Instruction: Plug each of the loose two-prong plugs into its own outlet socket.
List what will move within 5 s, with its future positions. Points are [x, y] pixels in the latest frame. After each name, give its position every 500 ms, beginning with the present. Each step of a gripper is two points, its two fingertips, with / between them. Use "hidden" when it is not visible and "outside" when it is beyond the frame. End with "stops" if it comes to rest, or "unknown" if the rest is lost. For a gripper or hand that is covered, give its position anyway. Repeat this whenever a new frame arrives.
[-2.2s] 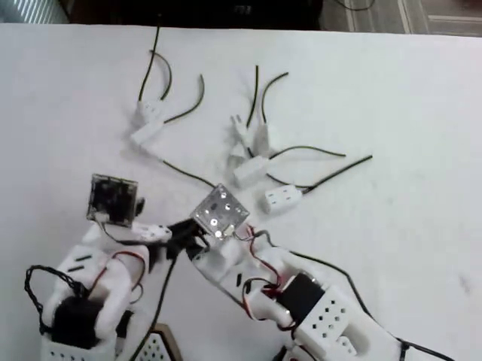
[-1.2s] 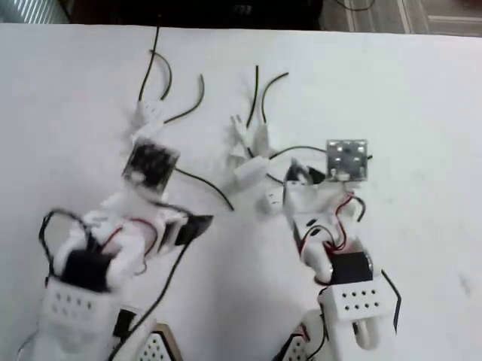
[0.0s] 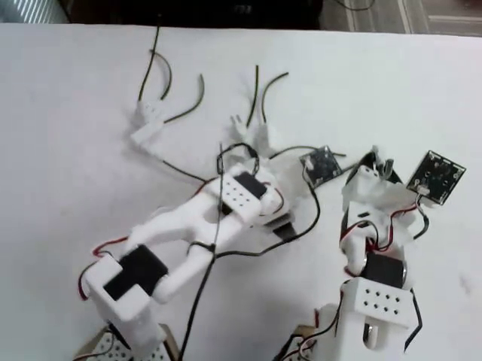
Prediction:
white outlet socket with cord: hidden hidden hidden [278, 203] [263, 206] [214, 206] [198, 221] [196, 223] [193, 226] [199, 224] [202, 222]
white two-prong plug with cord: [379, 160] [379, 160] [377, 159] [375, 159] [375, 159] [363, 157] [302, 170] [248, 199] [205, 226] [196, 224] [192, 219]
left gripper: [294, 238]/[277, 190] [285, 221]/[275, 188] [282, 221]/[273, 192] [277, 221]/[269, 195] [264, 223]/[255, 198] [215, 227]/[203, 202] [211, 245]/[189, 205] [173, 225]/[160, 208] [137, 205]/[133, 202] stops
right gripper: [372, 152]/[386, 161] [372, 152]/[386, 161] [370, 152]/[384, 160] [368, 151]/[383, 159] [368, 151]/[383, 159] [355, 149]/[370, 157] [294, 162]/[310, 165] [240, 197]/[255, 191] [197, 232]/[209, 219] [192, 231]/[203, 217] [188, 227]/[200, 212]

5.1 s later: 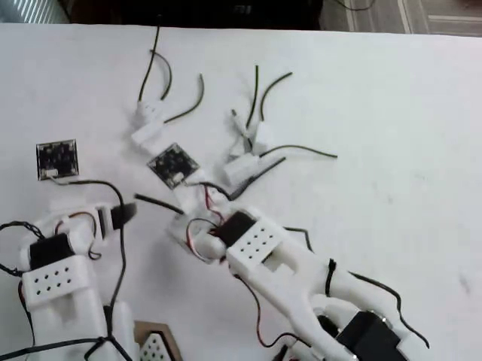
white outlet socket with cord: [203, 221] hidden hidden hidden hidden hidden hidden hidden hidden hidden [175, 159]
white two-prong plug with cord: [191, 218] [190, 214] [192, 210] [195, 207] [192, 211] [193, 215] [189, 214] [185, 212] [180, 204] [175, 192] [171, 181]
right gripper: [188, 226]/[200, 211] [186, 222]/[198, 208] [188, 218]/[201, 204] [191, 215]/[204, 201] [189, 219]/[201, 205] [189, 223]/[201, 208] [187, 223]/[197, 207] [183, 222]/[192, 205] [178, 211]/[187, 199] [171, 195]/[183, 192] [165, 179]/[179, 184]

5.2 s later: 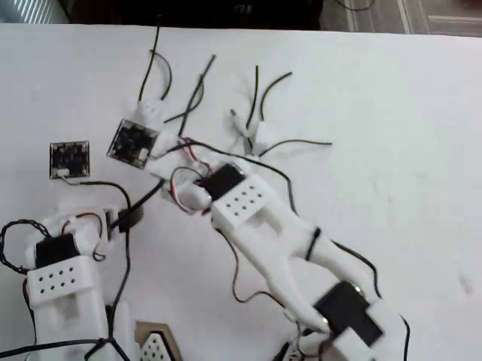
white outlet socket with cord: [175, 159] hidden [172, 171] stops
white two-prong plug with cord: [169, 176] [163, 185] stops
white two-prong plug with cord: [240, 125] [240, 125] [240, 125] hidden hidden hidden hidden hidden hidden [263, 148] [282, 205]
white outlet socket with cord: [242, 168] [242, 168] hidden [242, 168] [242, 168] [242, 168] [242, 168] [244, 174] [255, 190] [264, 201] [264, 201]
white two-prong plug with cord: [239, 149] [239, 149] hidden hidden hidden hidden hidden hidden [235, 166] [233, 170] [233, 170]
right gripper: [162, 172]/[178, 181] [154, 179]/[183, 180] [210, 182]/[230, 203] [233, 165]/[276, 141] [230, 151]/[264, 135] [227, 145]/[256, 131] [227, 143]/[249, 132] [233, 142]/[249, 134] [243, 140]/[258, 134] [262, 154]/[272, 143] [284, 200]/[289, 184]

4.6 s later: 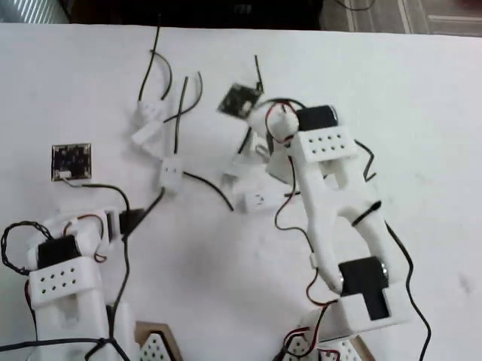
white two-prong plug with cord: [266, 153] [286, 217] [287, 217] [287, 217] [287, 217] [287, 217] [287, 217] [299, 219] [314, 224] [312, 227] [311, 228]
right gripper: [267, 161]/[276, 148] [288, 210]/[293, 193] [296, 213]/[303, 193] [301, 216]/[314, 195] [294, 218]/[324, 208] [289, 217]/[321, 214] [286, 215]/[315, 218] [296, 214]/[321, 217] [306, 213]/[327, 213] [303, 216]/[323, 216] [303, 217]/[321, 218]

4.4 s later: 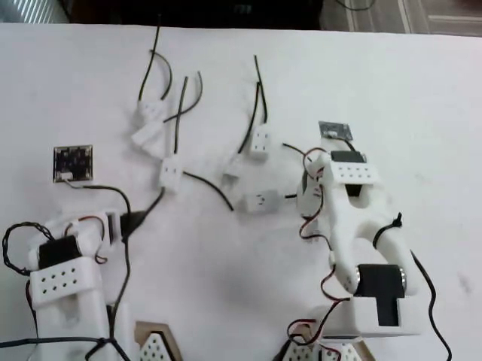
white two-prong plug with cord: [312, 227] [311, 227] [310, 228] [308, 225] [304, 192] [277, 191] [245, 200] [212, 208] [211, 215] [210, 221] [215, 221]
left gripper: [147, 213]/[142, 210] [147, 213]/[142, 210] [147, 213]/[142, 210] [147, 213]/[142, 210] [147, 213]/[142, 210] [161, 206]/[157, 203] [179, 196]/[176, 194] [197, 187]/[194, 186] [200, 193]/[198, 191] [204, 198]/[202, 197] [206, 203]/[204, 201]
right gripper: [304, 216]/[324, 216] [303, 217]/[322, 218] [303, 219]/[320, 219] [302, 217]/[318, 218] [297, 193]/[313, 191] [269, 194]/[286, 189] [237, 202]/[253, 195] [204, 211]/[220, 202] [202, 217]/[218, 208] [201, 223]/[216, 214] [206, 223]/[220, 214]

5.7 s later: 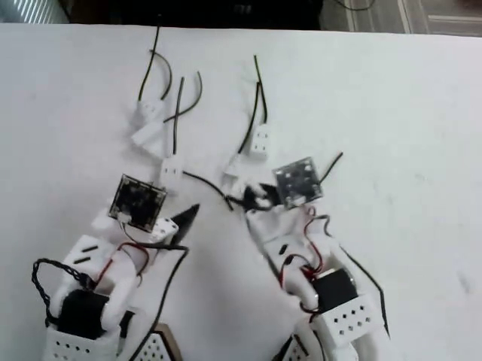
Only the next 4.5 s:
white outlet socket with cord: [261, 141] [261, 141] [261, 141] [261, 141] [262, 141] [259, 147] [252, 147] [236, 164] [217, 197] [204, 225]
white two-prong plug with cord: [255, 192] [307, 165] [338, 156] [348, 154] [348, 154] [348, 154] [348, 154] [347, 154] [345, 154] [331, 155]
left gripper: [200, 205]/[197, 203] [215, 201]/[212, 199] [249, 151]/[238, 138] [280, 159]/[247, 136] [273, 150]/[250, 137] [266, 158]/[247, 142] [260, 157]/[241, 140] [246, 174]/[226, 156] [226, 212]/[208, 190] [217, 247]/[195, 215]
right gripper: [247, 187]/[261, 183] [298, 156]/[311, 157] [331, 148]/[344, 152] [340, 147]/[354, 151] [340, 147]/[354, 151] [340, 147]/[354, 151] [340, 147]/[354, 151] [339, 147]/[353, 151] [337, 146]/[351, 151] [324, 146]/[337, 150]

